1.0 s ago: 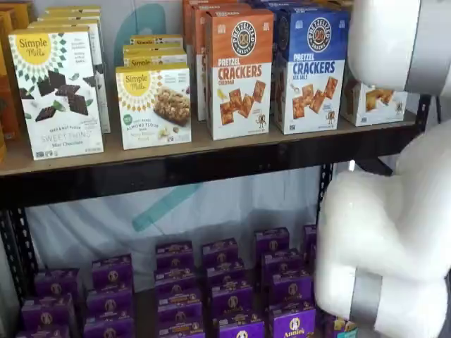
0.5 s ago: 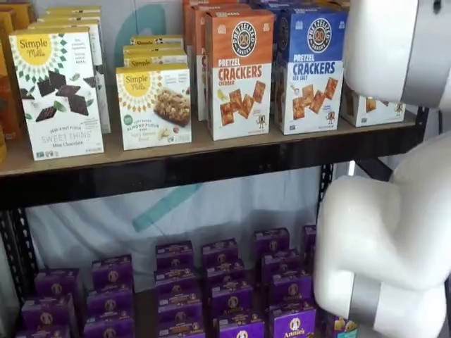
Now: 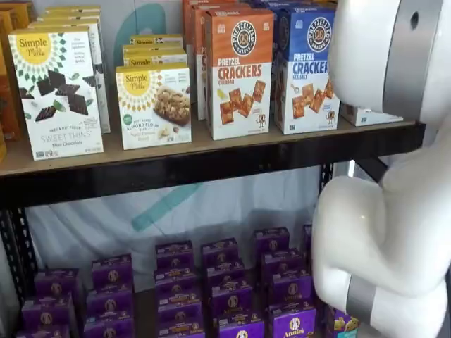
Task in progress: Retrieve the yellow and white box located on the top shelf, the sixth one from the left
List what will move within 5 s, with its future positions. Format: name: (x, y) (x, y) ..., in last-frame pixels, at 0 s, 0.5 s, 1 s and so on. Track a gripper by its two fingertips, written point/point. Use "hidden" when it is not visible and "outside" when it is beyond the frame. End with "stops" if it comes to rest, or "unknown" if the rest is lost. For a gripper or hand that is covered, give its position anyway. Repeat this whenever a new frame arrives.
robot gripper: (354, 80)/(431, 77) (356, 72)/(431, 69) (359, 64)/(430, 61) (362, 56)/(430, 54) (362, 46)/(427, 43) (362, 41)/(424, 38) (362, 39)/(423, 36) (364, 39)/(421, 36) stops

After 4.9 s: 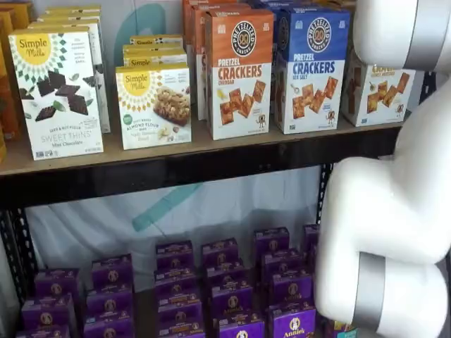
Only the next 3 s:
yellow and white cracker box: (381, 65) (384, 65) (388, 66) (391, 66) (389, 79) (388, 91) (387, 99)
robot gripper: (366, 39)/(419, 36) (370, 40)/(424, 37) (374, 41)/(428, 38) (378, 42)/(433, 39) (375, 55)/(433, 52) (372, 68)/(433, 65) (371, 76)/(433, 73)

